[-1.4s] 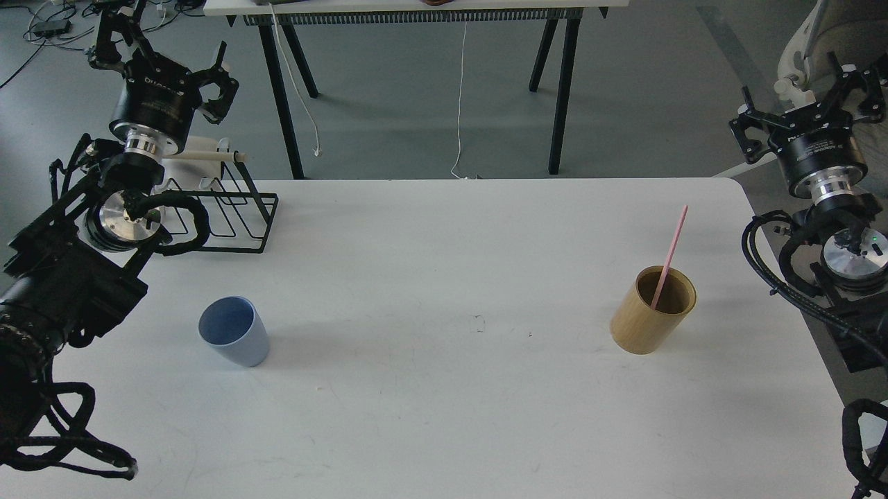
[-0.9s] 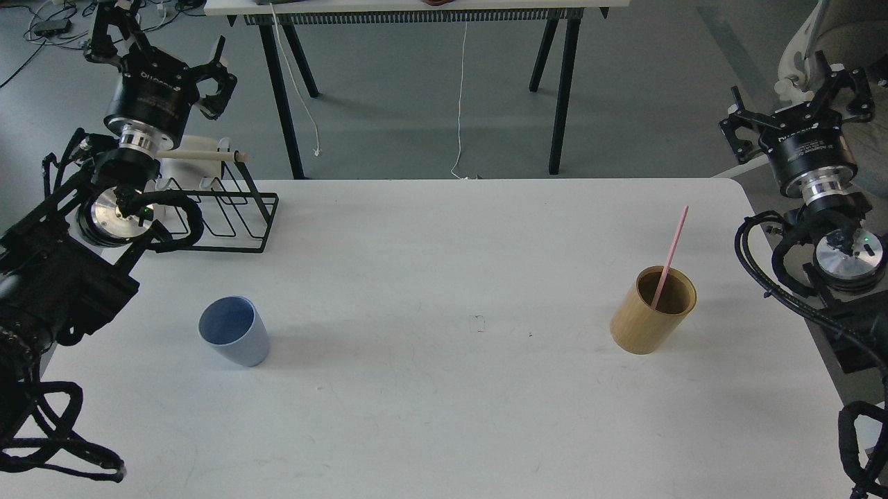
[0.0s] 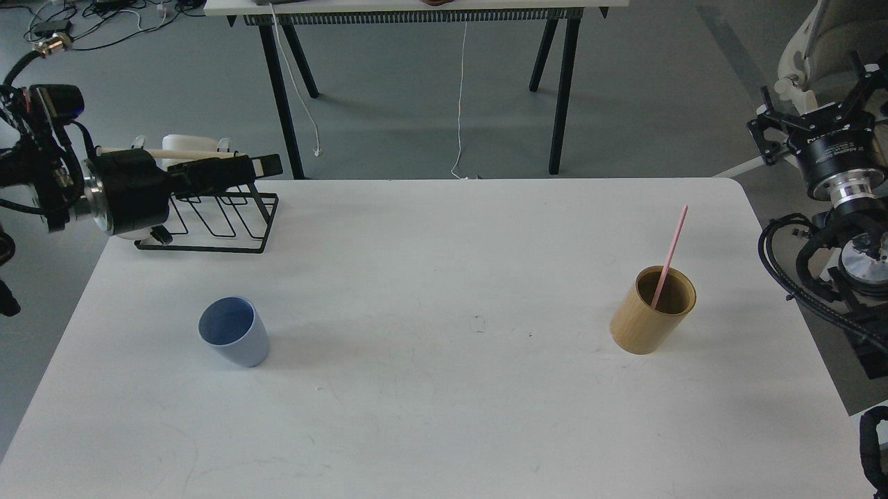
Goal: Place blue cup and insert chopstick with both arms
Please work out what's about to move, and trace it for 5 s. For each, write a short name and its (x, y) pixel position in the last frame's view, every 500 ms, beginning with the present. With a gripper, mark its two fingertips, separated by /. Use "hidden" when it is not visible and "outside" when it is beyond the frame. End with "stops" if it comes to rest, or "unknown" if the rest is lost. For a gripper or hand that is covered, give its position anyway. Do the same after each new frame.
blue cup: (235, 331) (235, 331) (237, 332) (259, 328) (397, 289) (498, 297) (506, 347) (504, 362) stops
robot's left gripper: (273, 168)/(238, 173) (234, 298)/(200, 267) (231, 316)/(216, 303) (224, 305)/(223, 305) (337, 253)/(336, 252) (505, 283)/(504, 282) (501, 322)/(500, 320) (501, 345)/(483, 319) (515, 190)/(470, 165) (362, 13)/(371, 74) outside/(263, 41)
robot's right gripper: (850, 55)/(769, 87) (867, 54)/(784, 86) (870, 53)/(787, 85) (871, 59)/(788, 91) outside/(812, 26) outside outside outside outside outside/(810, 54) (759, 55)/(772, 95)

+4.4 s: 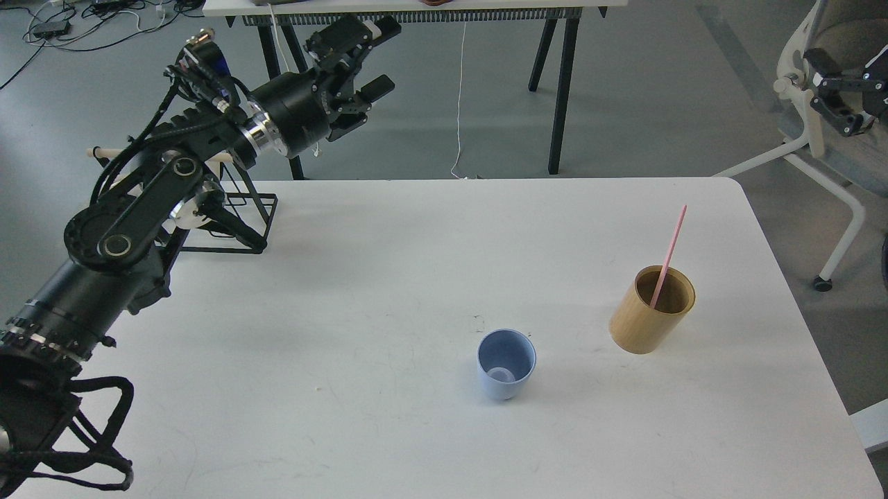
pink chopstick: (665, 274) (665, 274) (665, 274) (665, 274) (669, 274) (671, 266) (612, 245) (551, 224) (518, 261) (504, 310) (500, 326)
robot's left gripper: (389, 28)/(387, 83) outside/(272, 43) (172, 4)/(241, 49) (177, 13)/(245, 56) (170, 10)/(239, 54) (166, 8)/(235, 52) (158, 6)/(228, 50) stops
robot's right gripper: outside/(816, 47) (770, 41)/(776, 86) (706, 181)/(737, 195) (667, 225)/(688, 227) (667, 236)/(673, 236) (677, 229)/(679, 228) (724, 121)/(727, 120) (561, 128)/(563, 127) (506, 235)/(508, 234) (498, 264)/(508, 260) (518, 211)/(555, 207)

